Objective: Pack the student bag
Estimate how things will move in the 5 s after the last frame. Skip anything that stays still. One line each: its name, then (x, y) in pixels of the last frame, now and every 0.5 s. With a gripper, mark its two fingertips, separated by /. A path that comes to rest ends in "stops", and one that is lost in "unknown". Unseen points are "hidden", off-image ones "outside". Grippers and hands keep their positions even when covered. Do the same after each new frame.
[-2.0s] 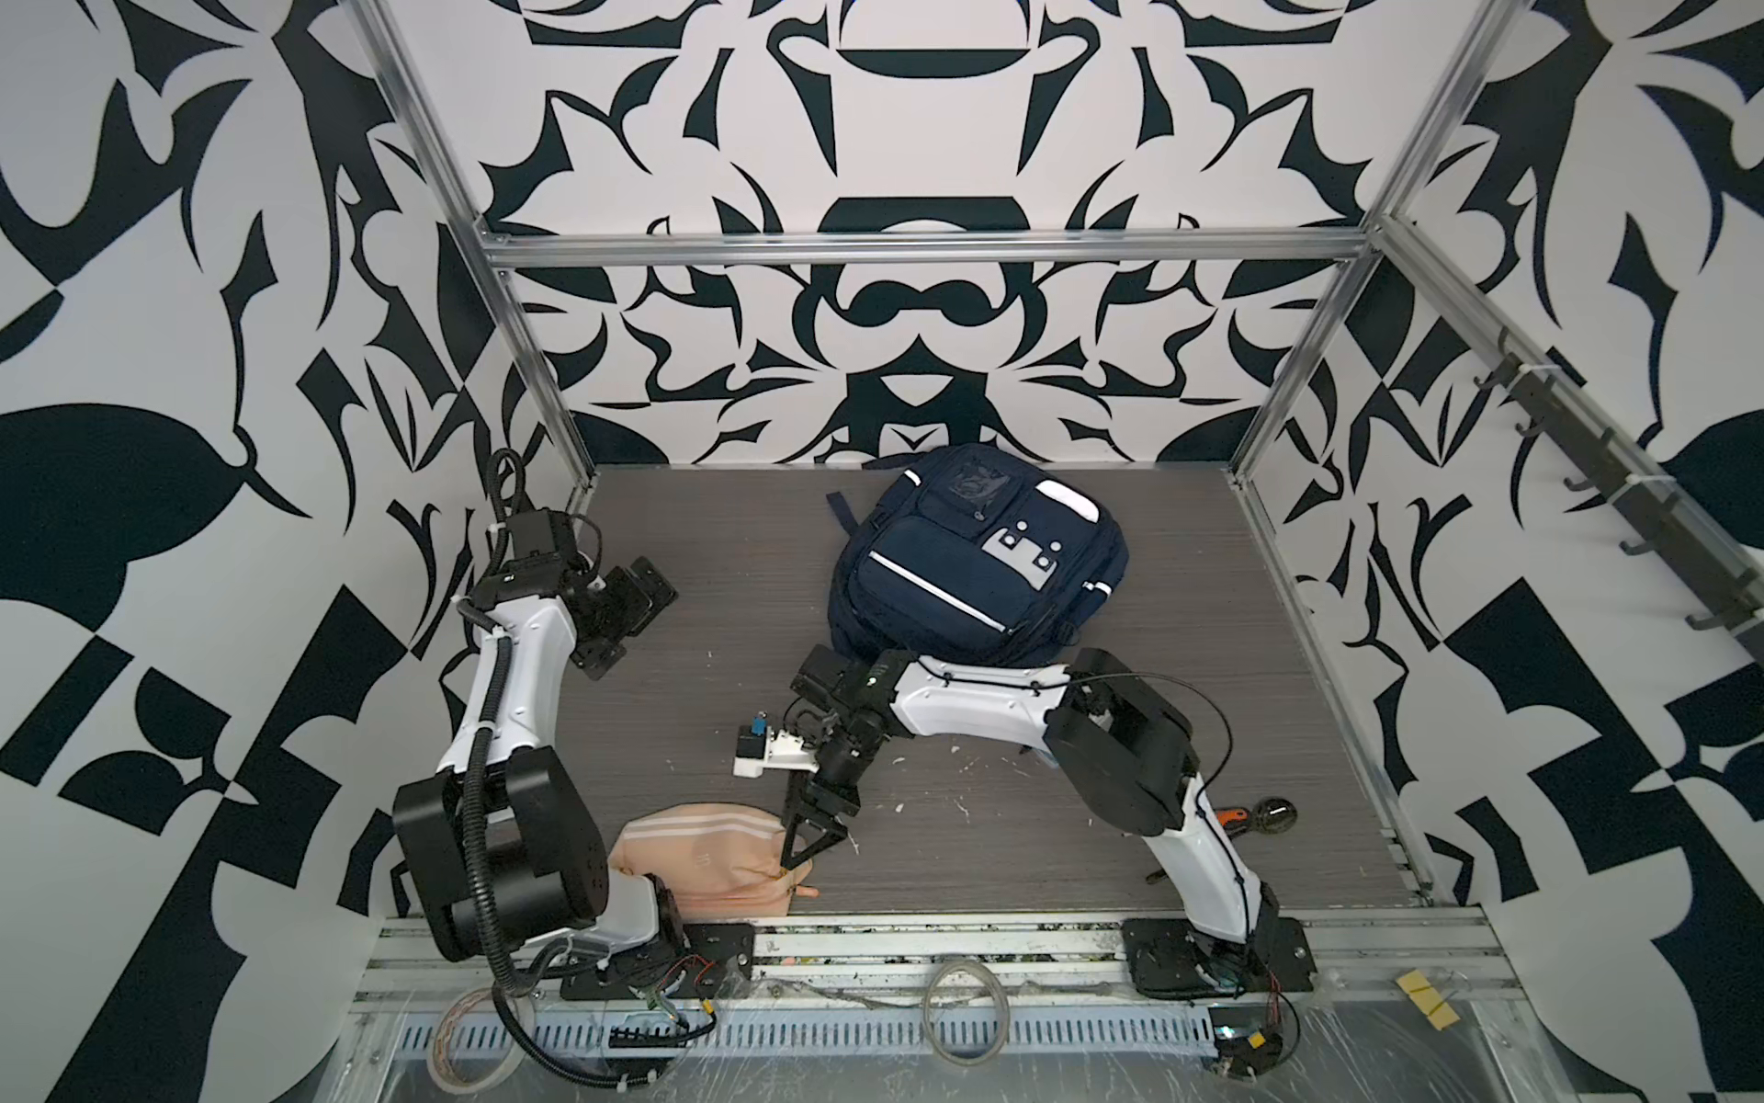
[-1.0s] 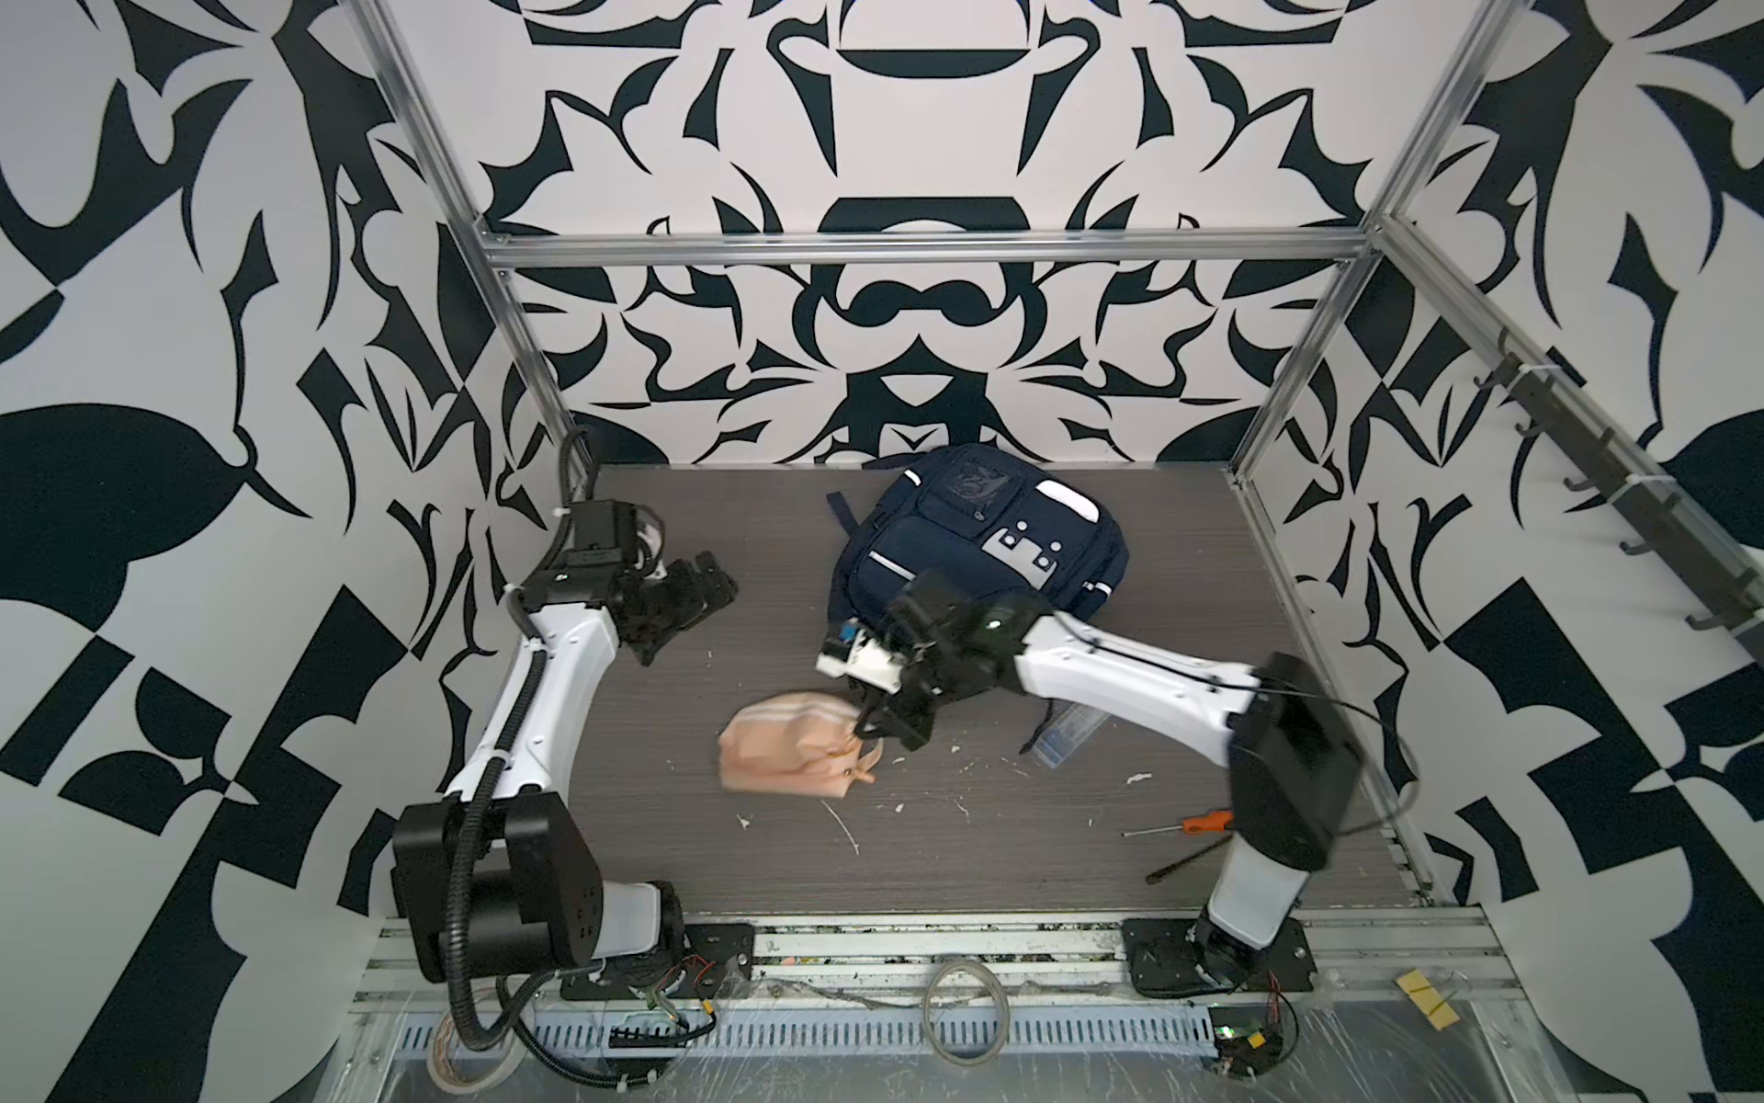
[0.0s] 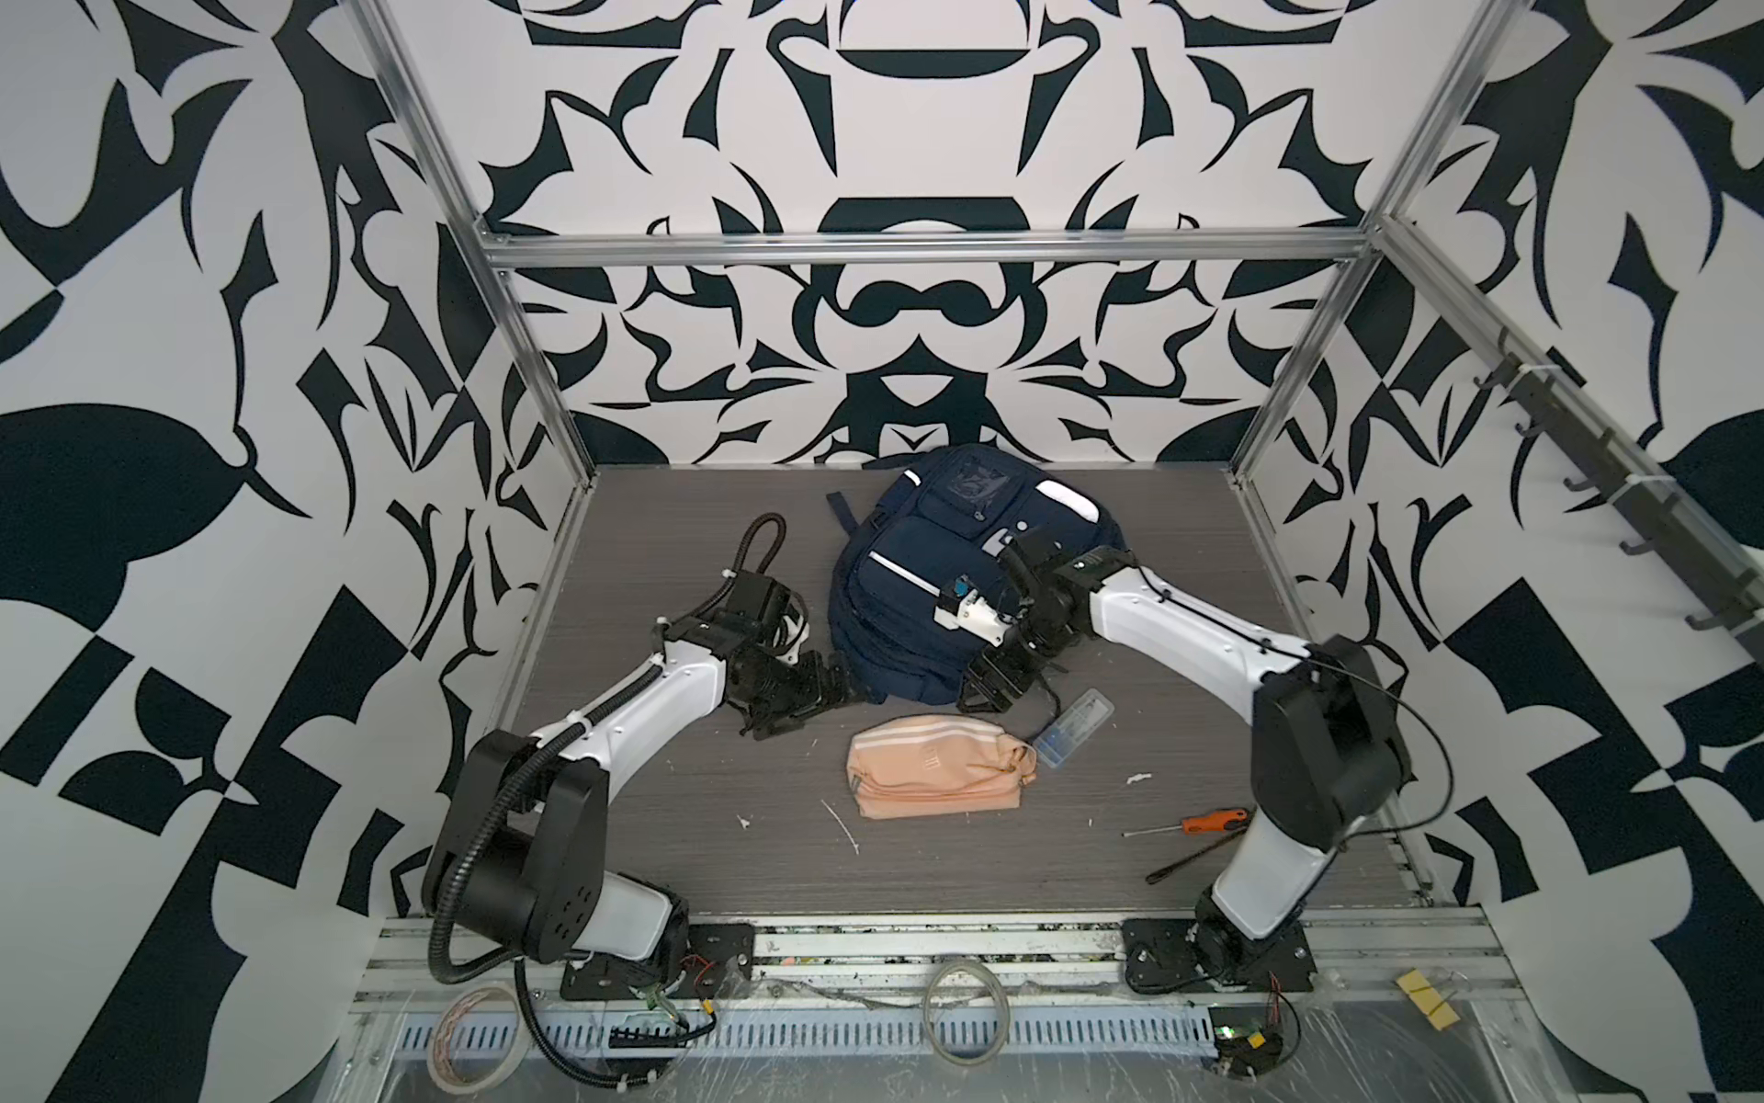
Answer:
peach fabric pouch: (940, 764) (940, 764) (945, 765) (965, 747) (1033, 674) (1148, 662) (1167, 667) (1168, 677) (1134, 678) (1072, 636) (1019, 601)
left gripper: (846, 695)/(835, 665) (841, 681)/(830, 648) (832, 667)/(822, 631) (841, 643)/(838, 605) (900, 615)/(914, 581) (951, 658)/(969, 633) (956, 664)/(977, 643) (954, 617)/(966, 607) (963, 547)/(973, 538) (984, 545)/(992, 534) (1000, 548)/(1008, 537)
right gripper: (965, 703)/(998, 709) (955, 727)/(985, 727) (955, 744)/(979, 747) (994, 731)/(1009, 738) (1072, 662)/(1082, 681) (1186, 668)/(1189, 684) (1199, 674)/(1202, 690) (1199, 685)/(1202, 700) (1167, 688)/(1171, 701) (1102, 651)/(1107, 663) (1048, 610)/(1052, 625)

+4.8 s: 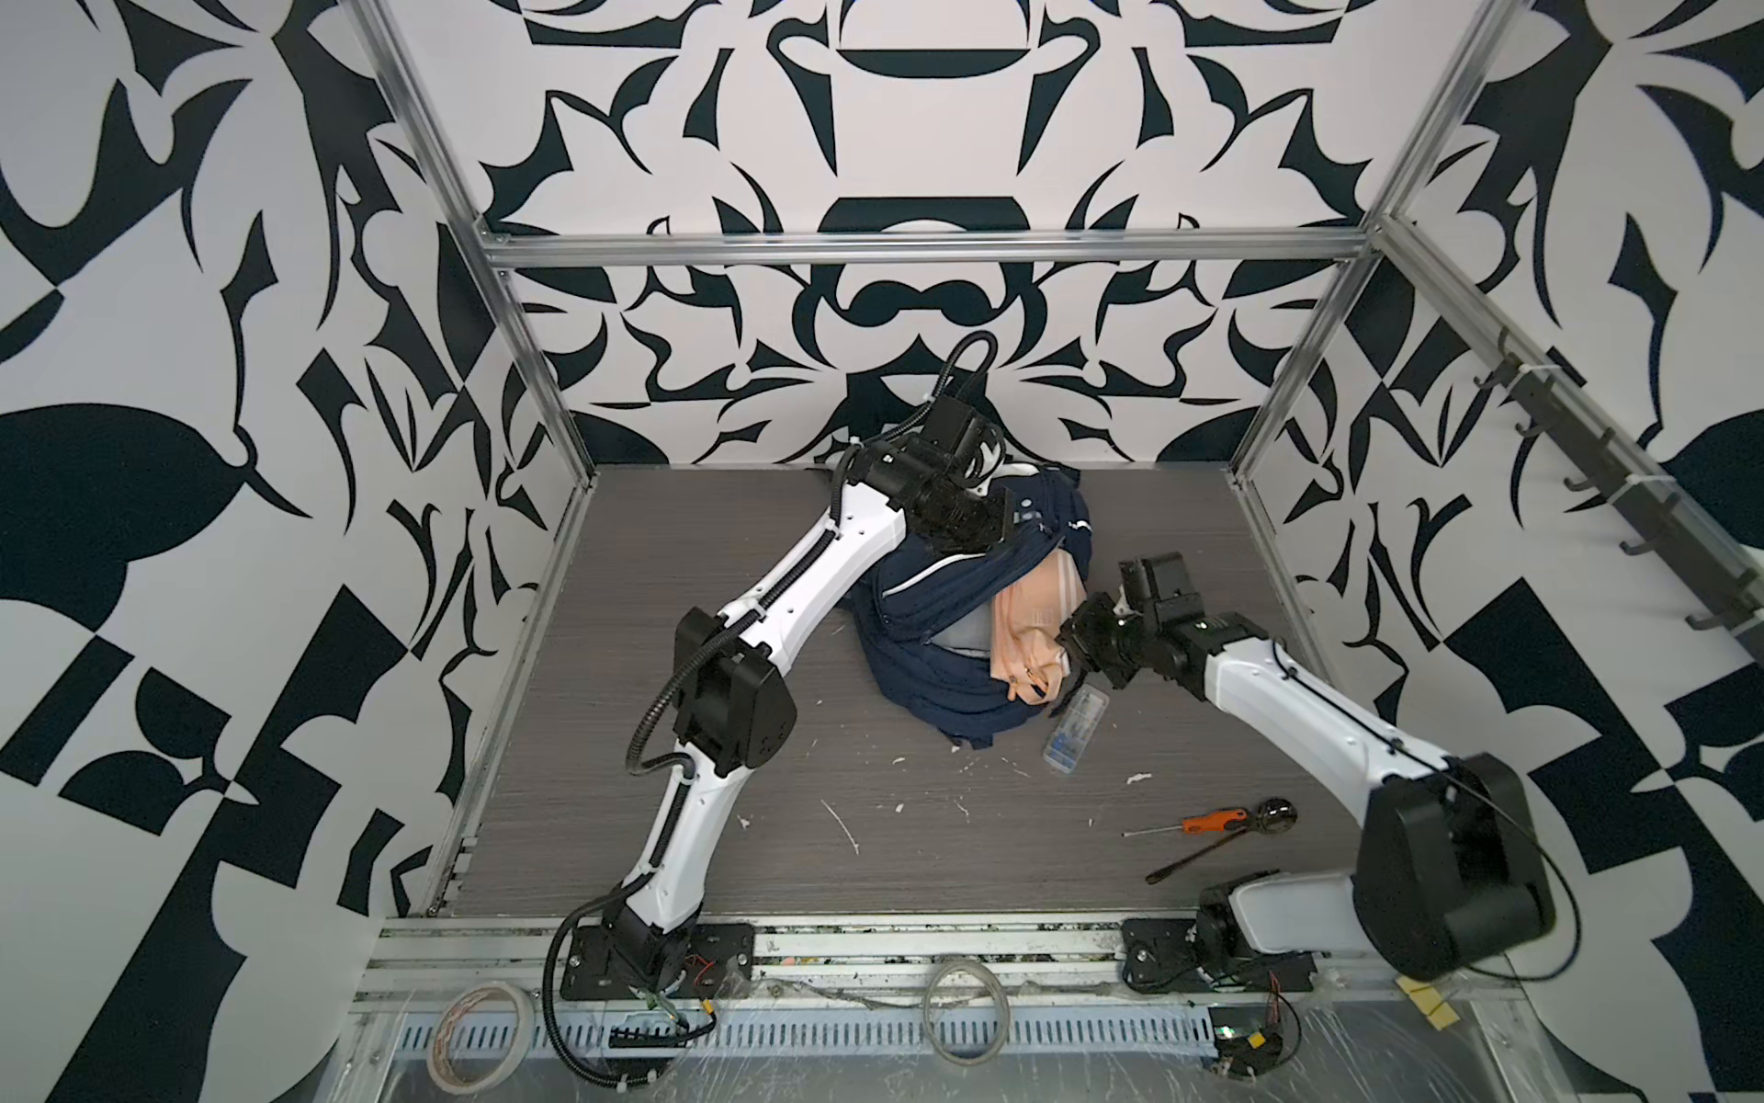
peach fabric pouch: (1034, 618) (998, 576) (982, 571) (973, 566) hidden hidden hidden hidden hidden hidden hidden
navy blue backpack: (970, 590) (956, 563) (948, 552) (942, 546) (940, 548) (940, 549) (940, 549) (949, 566) (957, 560) (970, 549) (972, 549)
left gripper: (992, 549)/(1001, 538) (1011, 546)/(1020, 535) (941, 582)/(940, 563) (884, 611)/(879, 583) (859, 613)/(853, 583) (835, 587)/(830, 564) (841, 597)/(835, 577) (872, 619)/(867, 602) (908, 588)/(902, 571) (940, 568)/(934, 551) (944, 566)/(939, 551)
right gripper: (1061, 634)/(1064, 648) (1028, 574)/(1034, 590) (1016, 574)/(1023, 588) (1012, 565)/(1021, 581) (1041, 550)/(1045, 574) (1049, 582)/(1049, 609) (1030, 610)/(1032, 642) (992, 630)/(1002, 661) (991, 630)/(997, 660) (1025, 618)/(1025, 648) (1023, 620)/(1027, 646)

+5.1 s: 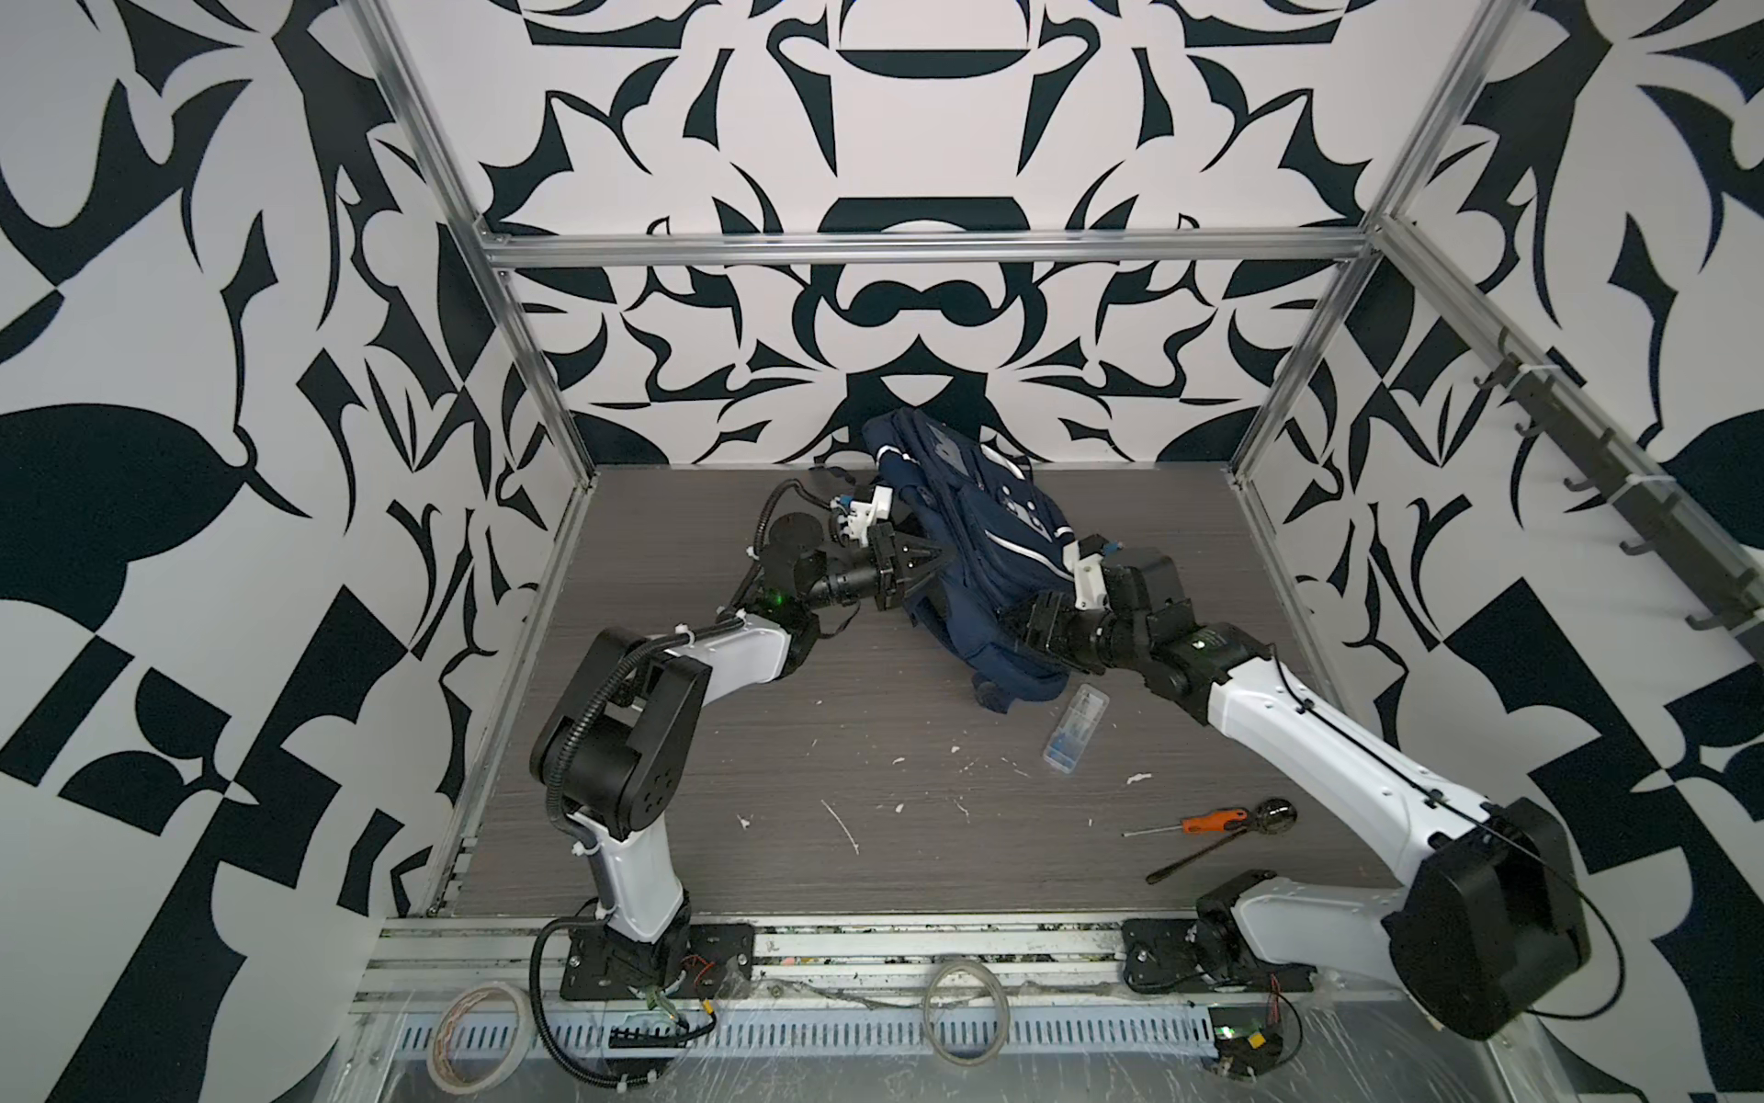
navy blue backpack: (973, 549) (970, 549) (967, 546) (967, 546) (965, 557) (962, 572) (945, 586) (925, 599) (906, 612) (892, 615) (876, 613)
left gripper: (945, 565)/(940, 551) (940, 565)/(937, 551) (937, 563)/(934, 549) (939, 563)/(937, 549) (927, 581)/(923, 567) (912, 604)/(906, 590) (878, 625)/(873, 612) (842, 647)/(836, 633) (808, 666)/(803, 652) (815, 648)/(809, 634) (810, 701)/(804, 687)
right gripper: (1023, 620)/(1028, 645) (1006, 623)/(1011, 651) (1003, 629)/(1014, 651) (1010, 626)/(1021, 651) (1014, 639)/(1026, 661) (1017, 654)/(1030, 674) (1025, 645)/(1039, 665) (1034, 632)/(1047, 652) (1040, 621)/(1054, 640) (1010, 625)/(1026, 645) (982, 648)/(997, 667)

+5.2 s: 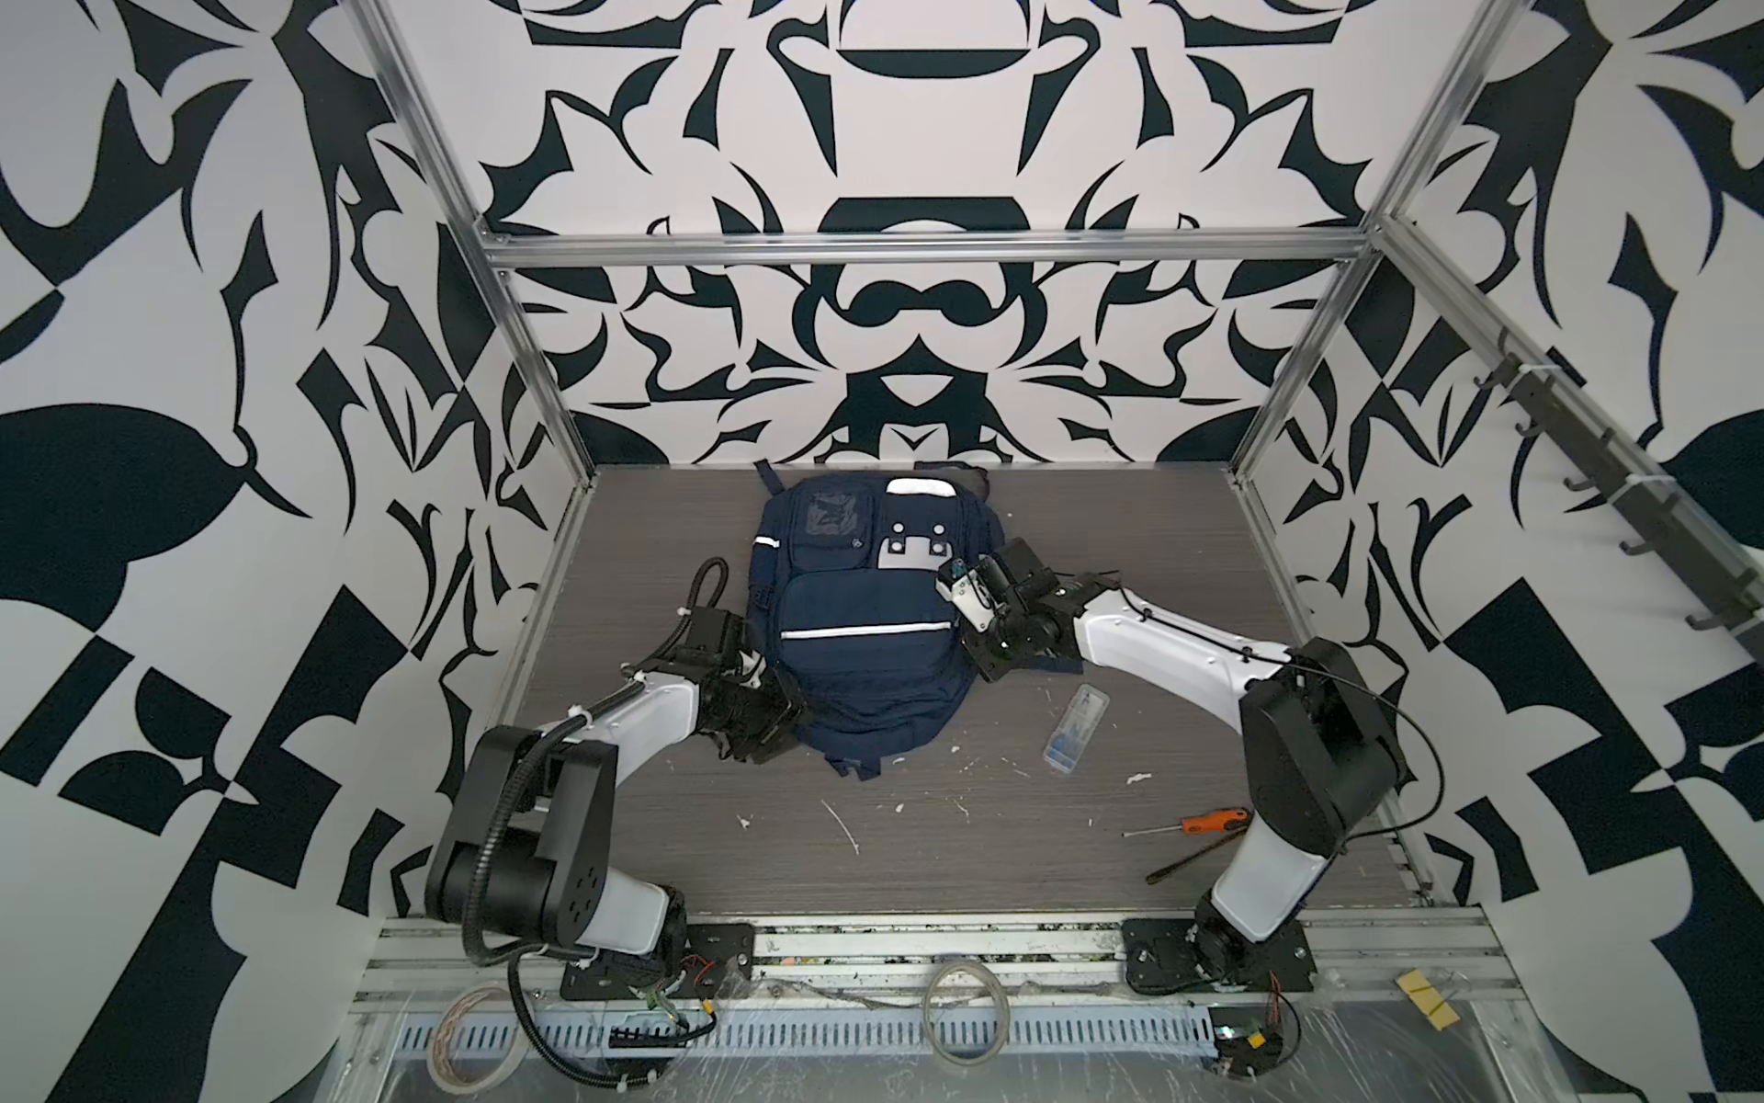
left gripper: (808, 722)/(802, 709) (799, 714)/(794, 700) (792, 718)/(787, 704) (787, 718)/(782, 705) (782, 713)/(776, 699) stops
right gripper: (973, 656)/(987, 676) (1001, 659)/(1017, 678) (996, 618)/(1013, 638) (992, 614)/(1015, 639) (992, 632)/(1021, 661) (994, 647)/(1021, 671) (986, 636)/(1012, 657) (978, 625)/(1000, 644) (970, 627)/(992, 645) (962, 635)/(984, 652) (962, 644)/(984, 661)

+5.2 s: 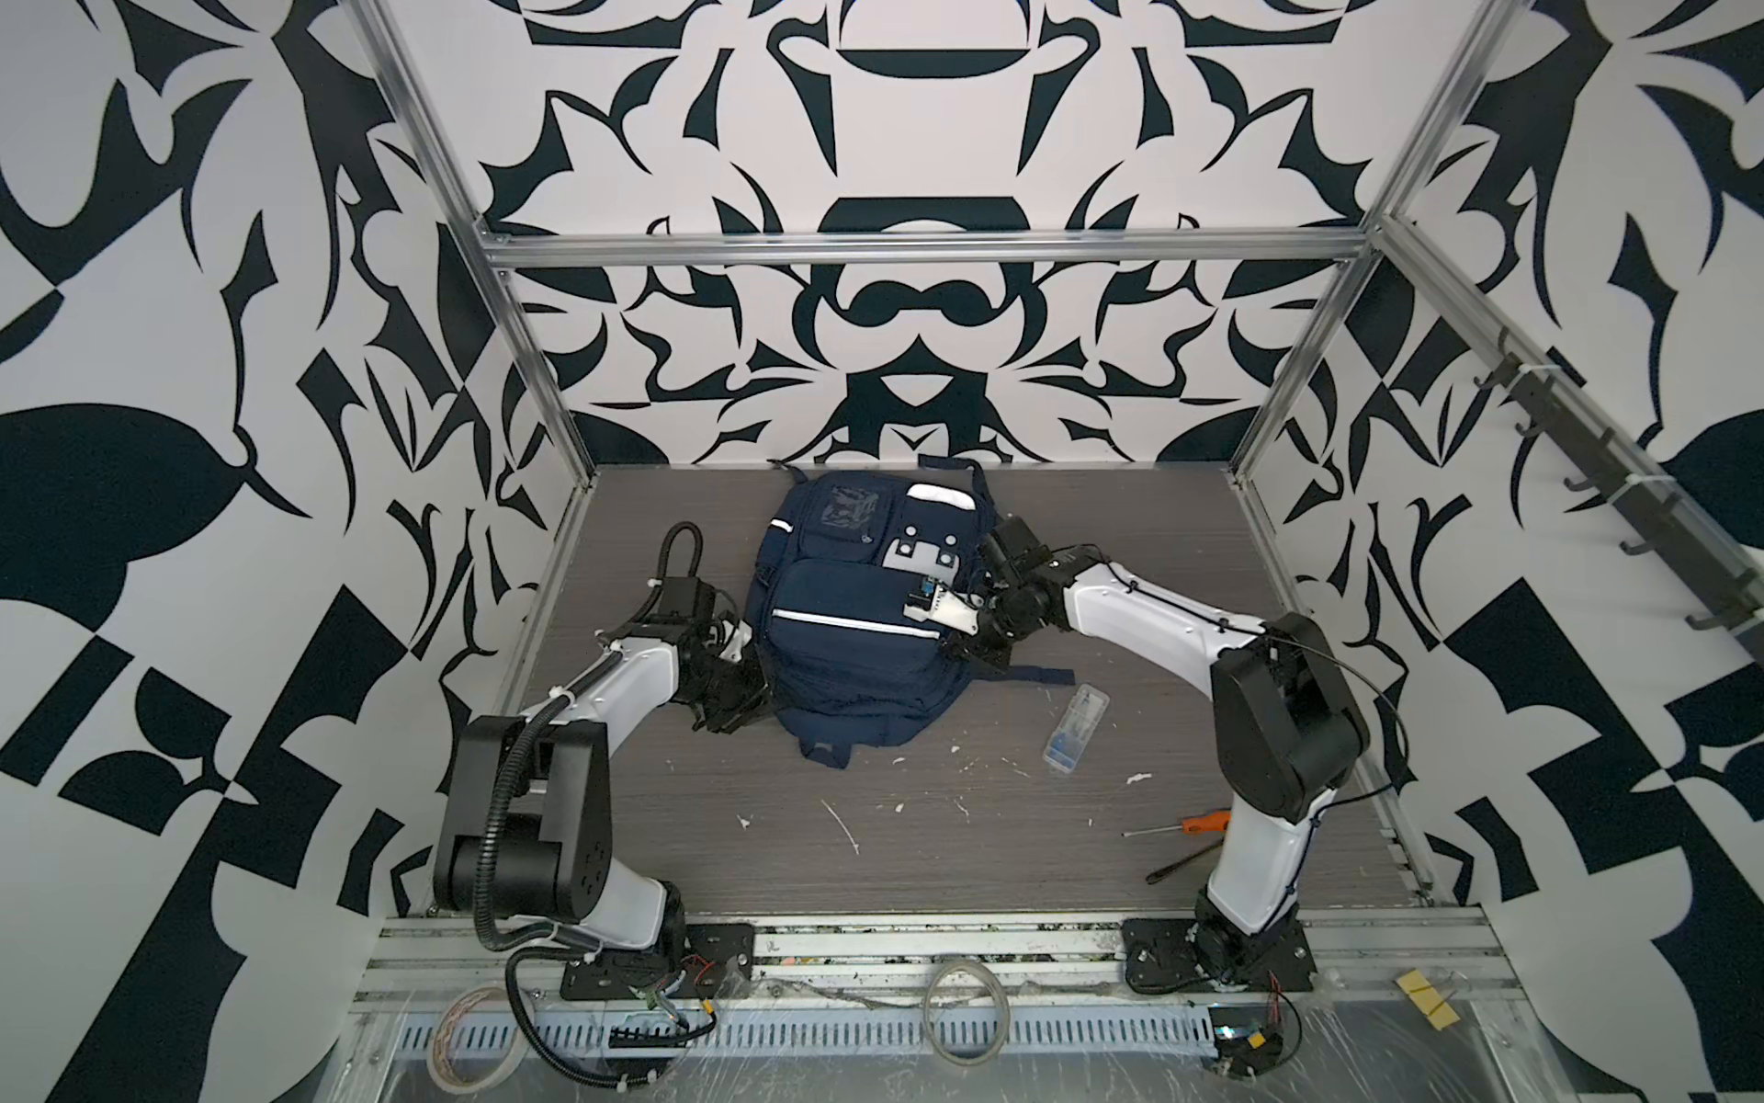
left gripper: (777, 703)/(772, 689) (789, 692)/(784, 679) (803, 684)/(798, 670) (822, 682)/(816, 664) (833, 666)/(825, 641) (831, 674)/(824, 650) (851, 678)/(849, 658) (869, 681)/(872, 665) (867, 679)/(869, 662) (815, 665)/(816, 647) (825, 661)/(825, 640)
right gripper: (962, 648)/(984, 665) (947, 663)/(969, 680) (929, 673)/(950, 690) (901, 658)/(919, 678) (874, 644)/(890, 663) (875, 637)/(888, 656) (921, 624)/(932, 640) (961, 612)/(969, 626) stops

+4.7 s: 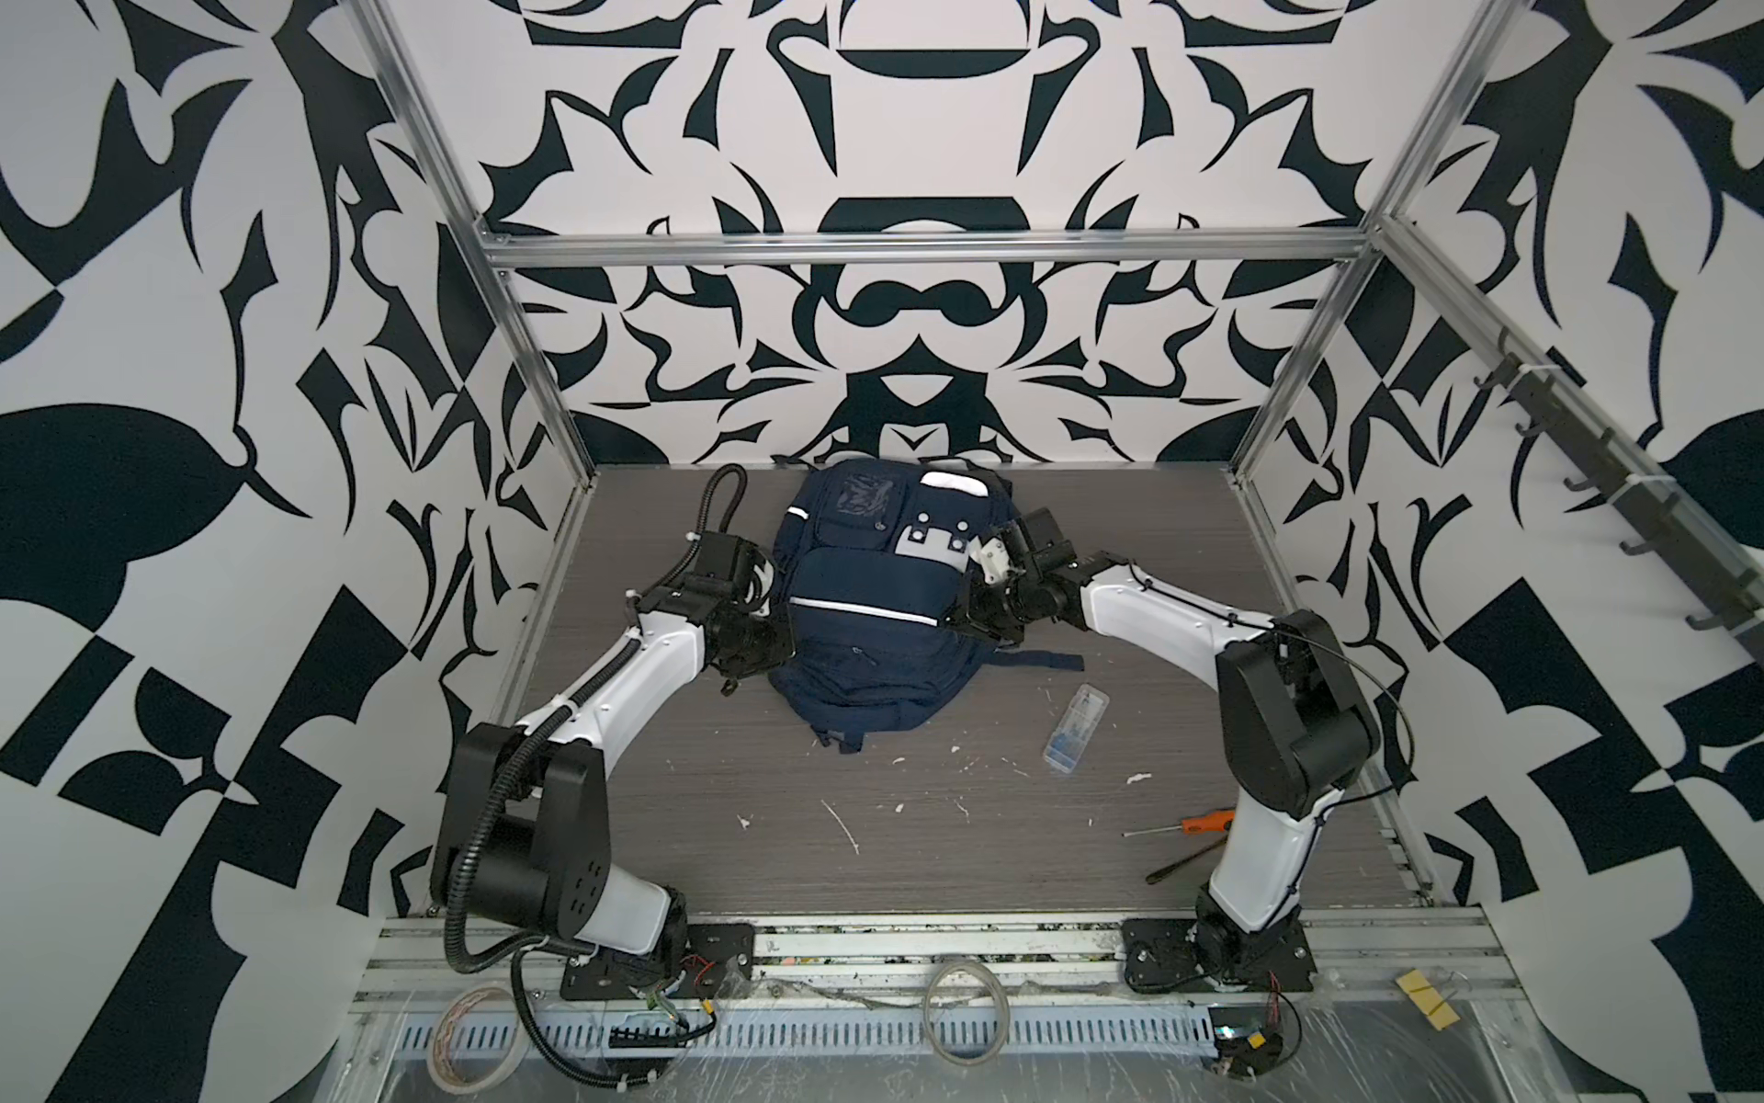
navy blue backpack: (890, 593) (890, 593) (890, 593) (892, 593) (893, 593) (894, 593) (899, 593) (903, 594) (902, 606) (884, 619) (863, 618)
left gripper: (791, 659)/(791, 640) (854, 662)/(854, 640) (849, 676)/(852, 659) (857, 669)/(860, 653) (844, 669)/(848, 652) (822, 664)/(828, 647) (804, 639)/(809, 624) (796, 627)/(802, 613) (809, 655)/(814, 640) (820, 702)/(825, 685) (819, 720)/(821, 703)

